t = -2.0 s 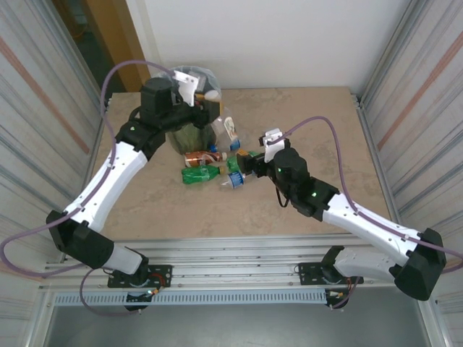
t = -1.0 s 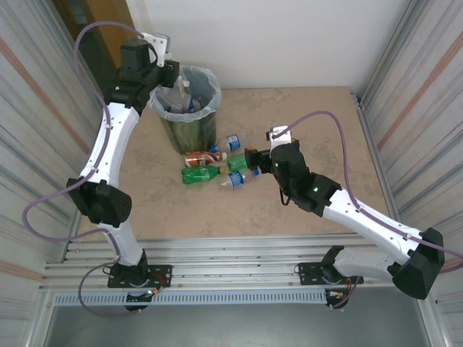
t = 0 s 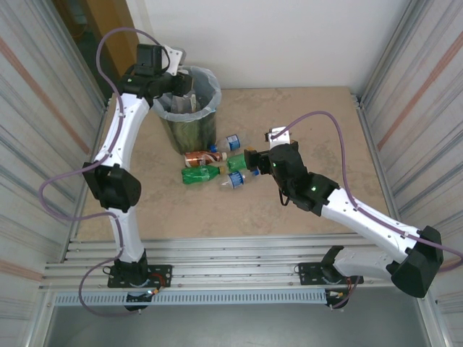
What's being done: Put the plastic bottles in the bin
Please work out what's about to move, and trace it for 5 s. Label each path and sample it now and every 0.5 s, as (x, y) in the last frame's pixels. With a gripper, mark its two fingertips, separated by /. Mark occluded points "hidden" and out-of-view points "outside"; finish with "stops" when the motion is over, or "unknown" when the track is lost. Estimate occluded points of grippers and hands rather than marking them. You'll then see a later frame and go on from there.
robot's left gripper: (180, 79)/(189, 82) (185, 82)/(194, 84) (184, 82)/(196, 85) (182, 79)/(202, 83) (168, 67)/(194, 75) (173, 95)/(201, 106) (179, 126)/(205, 135) (204, 149)/(227, 161) (224, 156)/(243, 171) (234, 163)/(248, 177) (236, 169)/(248, 181)
robot's right gripper: (252, 148)/(281, 142) (252, 148)/(281, 143) (252, 148)/(281, 143) (252, 148)/(281, 143) (252, 148)/(281, 143) (257, 147)/(286, 144) (262, 148)/(291, 147) (276, 150)/(304, 155) (291, 155)/(317, 164) (293, 156)/(319, 167) (295, 156)/(321, 167)

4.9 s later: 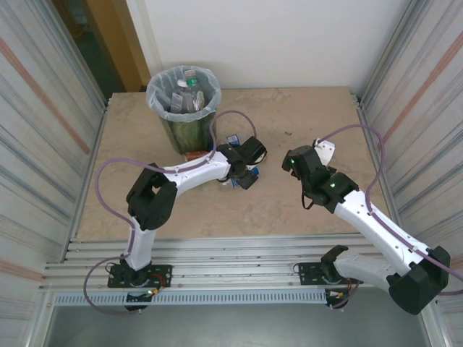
clear bottle with blue cap: (239, 178) (240, 179) (241, 180) (242, 176) (244, 172) (231, 141) (220, 129) (202, 117) (185, 81) (177, 72) (174, 86)
robot's left gripper: (236, 168)/(248, 180) (237, 171)/(247, 183) (236, 174)/(247, 185) (237, 181)/(245, 189) (241, 166)/(250, 174) (229, 145)/(240, 151) (219, 131)/(231, 136) (205, 120)/(216, 123) (181, 77)/(193, 79) (173, 70)/(186, 72) (167, 79)/(183, 82)
robot's right gripper: (294, 156)/(321, 167) (295, 156)/(322, 167) (295, 156)/(322, 167) (296, 156)/(322, 168) (297, 158)/(323, 169) (296, 159)/(322, 171) (294, 160)/(320, 171) (277, 156)/(303, 163) (276, 156)/(301, 163) stops

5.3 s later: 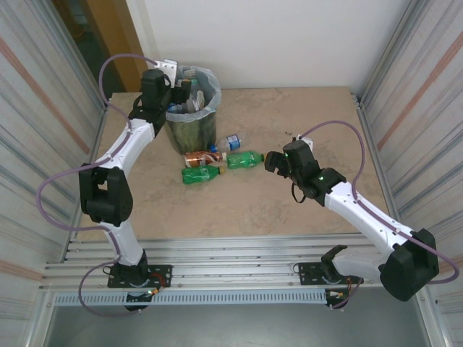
robot's left gripper: (162, 77)/(184, 82) (161, 77)/(183, 82) (154, 72)/(183, 77) (165, 106)/(194, 115) (183, 142)/(208, 155) (185, 160)/(209, 173) (188, 167)/(210, 180) (193, 163)/(213, 179) (196, 163)/(214, 180) (193, 167)/(210, 184) (194, 171)/(210, 188)
robot's right gripper: (273, 158)/(298, 164) (273, 158)/(298, 164) (273, 158)/(298, 164) (274, 157)/(299, 164) (277, 160)/(302, 167) (279, 161)/(304, 169) (280, 163)/(306, 170) (282, 164)/(308, 172) stops

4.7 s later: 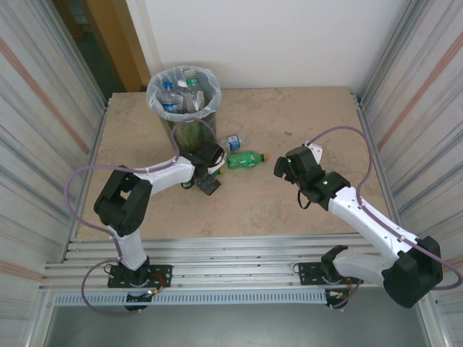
green bottle: (202, 173) (206, 177) (212, 182) (216, 185) (216, 184) (215, 184) (214, 183) (213, 181) (210, 165) (201, 125) (180, 90)
robot's left gripper: (193, 168)/(210, 185) (196, 172)/(211, 188) (205, 179)/(218, 193) (208, 177)/(224, 193) (211, 175)/(226, 191) (216, 173)/(230, 187) (217, 178)/(228, 189) (216, 180)/(225, 190) (214, 160)/(225, 171) (201, 99)/(214, 112) (175, 66)/(190, 78)

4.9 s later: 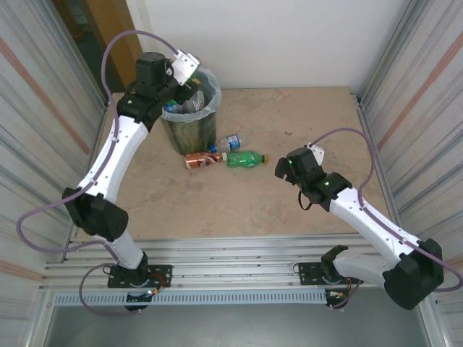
green bottle: (181, 93) (176, 80) (176, 85) (176, 95) (176, 104) stops
robot's left gripper: (179, 67)/(194, 80) (169, 64)/(185, 70) (165, 72)/(182, 75) (165, 81)/(181, 83) (159, 83)/(180, 85) (159, 85)/(180, 86) (150, 76)/(177, 78) (146, 87)/(177, 90) (157, 114)/(186, 119) (196, 130)/(221, 145) (230, 140)/(247, 162)

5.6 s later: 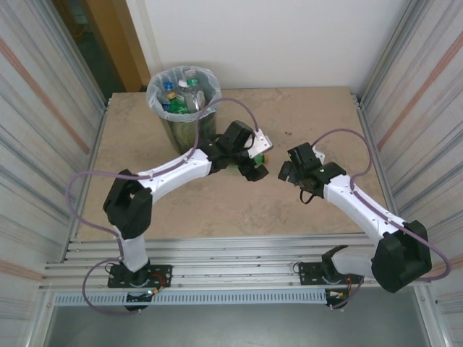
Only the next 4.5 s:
green bottle: (247, 160) (247, 160) (247, 160) (247, 160) (248, 162) (249, 154) (250, 143) (243, 127) (207, 95) (178, 69)
robot's left gripper: (251, 148)/(264, 169) (251, 149)/(264, 168) (253, 147)/(263, 164) (250, 149)/(259, 166) (249, 155)/(255, 167) (250, 155)/(256, 167) (253, 138)/(262, 150) (247, 114)/(259, 126) (201, 74)/(218, 82) (163, 62)/(180, 63)
robot's right gripper: (287, 173)/(312, 183) (296, 173)/(320, 185) stops

